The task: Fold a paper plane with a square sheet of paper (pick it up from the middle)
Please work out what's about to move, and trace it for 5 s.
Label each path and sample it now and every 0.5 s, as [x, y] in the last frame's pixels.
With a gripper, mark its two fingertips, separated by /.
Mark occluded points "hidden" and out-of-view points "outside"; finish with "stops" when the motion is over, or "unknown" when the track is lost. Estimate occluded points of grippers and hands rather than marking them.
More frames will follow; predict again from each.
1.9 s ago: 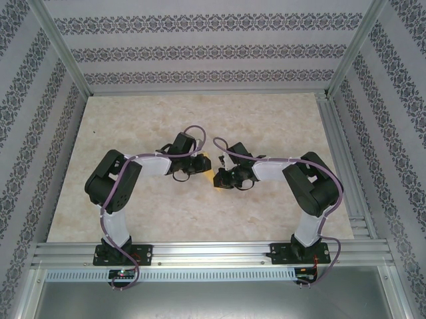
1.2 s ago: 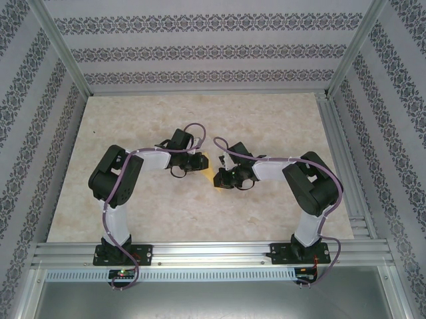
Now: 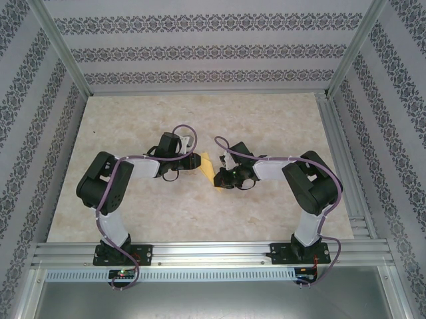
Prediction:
robot's left gripper: [198, 161]/[201, 161] [196, 163]/[199, 163] [197, 162]/[199, 162] [191, 159]/[194, 158] [181, 153]/[185, 152] [208, 166]/[211, 166] [210, 171]/[212, 170] [210, 171]/[212, 171] [210, 171]/[212, 170] [207, 168]/[210, 167] [205, 165]/[208, 165]

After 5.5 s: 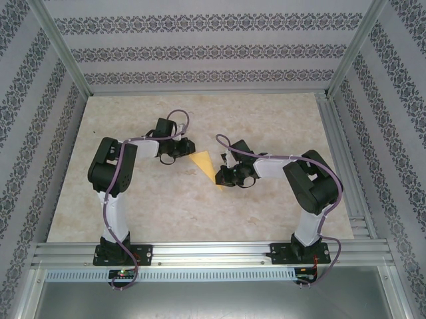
yellow paper plane: [206, 165] [207, 166] [208, 166] [209, 167] [209, 167] [212, 169] [217, 172] [222, 175] [218, 175] [214, 176] [214, 176]
robot's left gripper: [192, 151]/[194, 150] [173, 145]/[179, 143] [178, 161]/[193, 158] [201, 167]/[216, 165] [204, 169]/[207, 169] [213, 162]/[214, 162] [224, 166]/[225, 166] [212, 176]/[213, 176] [206, 176]/[206, 176] stops
robot's right gripper: [217, 184]/[218, 184] [216, 176]/[223, 178] [237, 153]/[257, 157] [249, 158]/[269, 164] [248, 159]/[267, 163] [250, 157]/[265, 162] [239, 168]/[250, 172] [226, 176]/[235, 178] [217, 180]/[228, 181] [213, 183]/[223, 183] [213, 182]/[221, 182]

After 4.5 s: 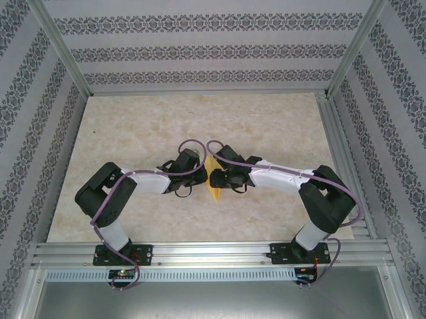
yellow paper plane: [214, 176] [214, 176] [214, 176] [212, 177] [212, 177] [213, 176] [217, 163] [223, 146] stops
robot's left gripper: [205, 176]/[205, 176] [205, 176]/[205, 175] [204, 176]/[206, 175] [187, 167]/[194, 164] [164, 176]/[180, 168] [156, 178]/[175, 168] [150, 176]/[172, 166] [148, 175]/[170, 166] [146, 171]/[168, 162] [140, 164]/[163, 155] [112, 160]/[136, 150]
robot's right gripper: [213, 183]/[223, 183] [213, 182]/[221, 182] [213, 183]/[218, 183] [211, 183]/[217, 183] [213, 183]/[217, 182] [212, 184]/[216, 183] [224, 160]/[224, 160] [223, 150]/[225, 150] [221, 153]/[225, 153] [218, 140]/[231, 139] [272, 130]/[297, 135]

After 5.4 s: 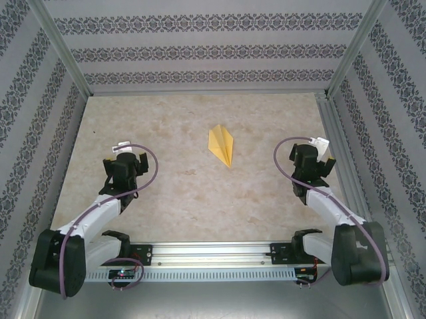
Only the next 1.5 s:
robot's left gripper: [114, 159]/[139, 155] [120, 151]/[144, 150] [128, 150]/[151, 150] [128, 147]/[151, 148]
robot's right gripper: [302, 147]/[325, 157] [295, 139]/[318, 146] [286, 137]/[310, 142] [286, 136]/[309, 141]

